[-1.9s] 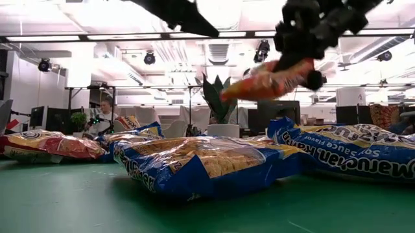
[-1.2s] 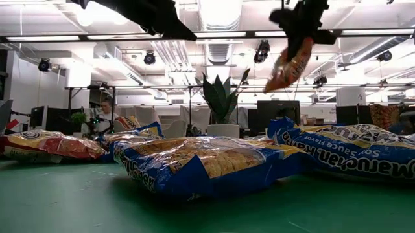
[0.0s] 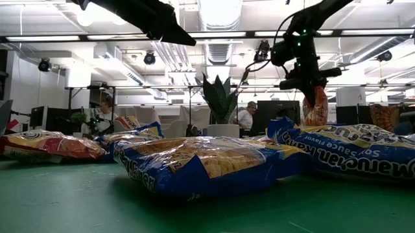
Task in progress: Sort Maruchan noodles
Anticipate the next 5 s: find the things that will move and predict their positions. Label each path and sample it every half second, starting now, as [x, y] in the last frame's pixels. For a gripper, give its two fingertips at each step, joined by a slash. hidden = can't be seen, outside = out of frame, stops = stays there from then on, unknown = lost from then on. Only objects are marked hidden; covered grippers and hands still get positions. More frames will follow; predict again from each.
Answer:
orange ramen packet: [315, 110] [315, 117] [315, 122] [317, 123] [318, 123] [318, 123] [318, 123] [318, 123] [318, 123] [318, 123] hidden
robot's left gripper: [194, 43]/[194, 43] [194, 43]/[194, 43] [194, 44]/[194, 44] [194, 44]/[194, 44] [194, 44]/[194, 44] [194, 44]/[194, 44] [203, 43]/[203, 43] [243, 84]/[243, 84] [249, 125]/[249, 125] [243, 148]/[243, 148] [238, 138]/[238, 138]
robot's right gripper: [315, 104]/[317, 103] [315, 116]/[317, 115] [314, 118]/[320, 116] [319, 118]/[327, 114] [315, 102]/[324, 99] [301, 69]/[309, 69] [295, 87]/[301, 91] [302, 107]/[309, 112] [303, 107]/[310, 112] [305, 111]/[312, 115] [300, 107]/[308, 114]

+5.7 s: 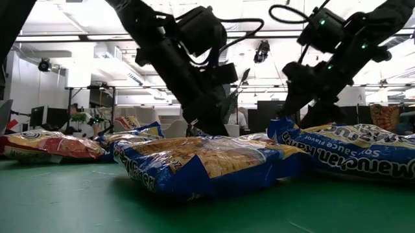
orange ramen packet: [259, 143] [257, 141] [254, 139] [252, 137] [263, 105] [283, 72] [295, 45] [300, 34] [301, 32] [303, 31] [304, 29]
robot's left gripper: [229, 142]/[229, 142] [221, 150]/[221, 150] [224, 154]/[224, 154] [224, 146]/[224, 146] [231, 82]/[231, 82] [241, 34]/[241, 33] [242, 39]/[243, 16] [250, 57]/[252, 24] [265, 55]/[261, 22] [286, 45]/[282, 19] [284, 36]/[283, 28]
robot's right gripper: [281, 120]/[295, 132] [268, 129]/[284, 142] [250, 124]/[261, 141] [254, 125]/[258, 131] [268, 85]/[269, 91] [301, 59]/[295, 59] [306, 47]/[299, 38] [308, 37]/[302, 27] [307, 31]/[302, 21] [308, 33]/[302, 23] [309, 36]/[301, 21]

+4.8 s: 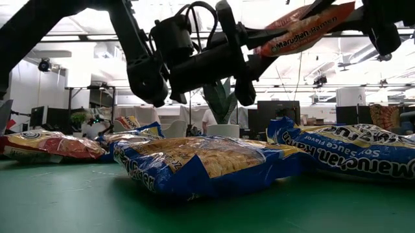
orange ramen packet: [303, 30] [301, 26] [293, 18] [275, 3] [244, 0] [239, 1] [252, 3] [265, 4] [267, 8] [269, 5] [270, 1]
robot's left gripper: [285, 39]/[283, 28] [281, 28]/[279, 19] [276, 25]/[274, 17] [267, 5]/outside outside [244, 13]/[242, 6] [247, 14]/[246, 8] [248, 2]/outside [249, 7]/outside [250, 1]/outside outside
robot's right gripper: [308, 35]/[302, 23] [309, 36]/[299, 16] [309, 19]/outside outside outside outside/[322, 10] outside outside/[294, 3] outside/[278, 7] outside outside/[272, 4]

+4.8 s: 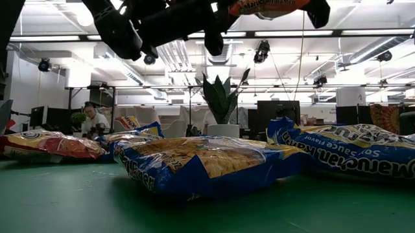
orange ramen packet: [270, 2] [268, 0] [267, 0] [266, 0] [263, 0] [259, 0] [260, 3] [268, 19] [277, 34] [290, 70] [293, 102]
robot's left gripper: outside outside outside outside outside outside outside [240, 22]/outside [206, 16]/[209, 3] [198, 22]/[204, 15] [198, 24]/[204, 18]
robot's right gripper: outside/[273, 6] outside outside outside outside outside outside outside [282, 15]/[286, 20] [292, 64]/[297, 66] [293, 95]/[299, 96]

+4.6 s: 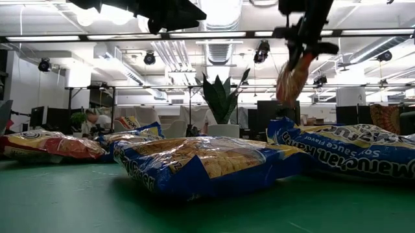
orange ramen packet: [294, 80] [293, 107] [285, 121] [279, 124] stops
robot's left gripper: [198, 24]/[204, 17] [198, 24]/[204, 18] [198, 25]/[204, 19] [198, 25]/[204, 19] [198, 24]/[204, 18] [194, 26]/[199, 17] [178, 70]/[183, 57] [147, 91]/[148, 87] [147, 107]/[148, 106] [135, 126]/[138, 124] [136, 133]/[137, 132]
robot's right gripper: [293, 71]/[299, 73] [289, 100]/[295, 101] [284, 118]/[290, 119] [268, 114]/[280, 118] [264, 113]/[277, 117] [273, 95]/[285, 100] [296, 64]/[303, 72] [295, 38]/[293, 54] [298, 53]/[295, 68] [298, 58]/[294, 73] [298, 59]/[295, 74]

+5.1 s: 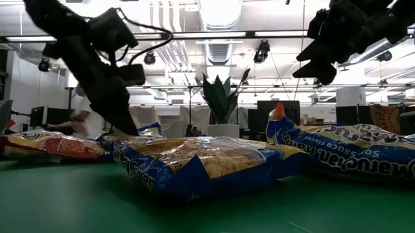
blue ramen packet: [132, 144] [143, 143] [154, 143] [158, 144] stops
robot's left gripper: [135, 138]/[137, 137] [141, 138]/[142, 136] [163, 100]/[163, 100] [158, 23]/[158, 23] [172, 43]/[175, 34] [166, 66]/[175, 53] [178, 80]/[184, 70] [171, 106]/[176, 98] [159, 123]/[164, 114] [166, 144]/[172, 136] [172, 145]/[173, 143]

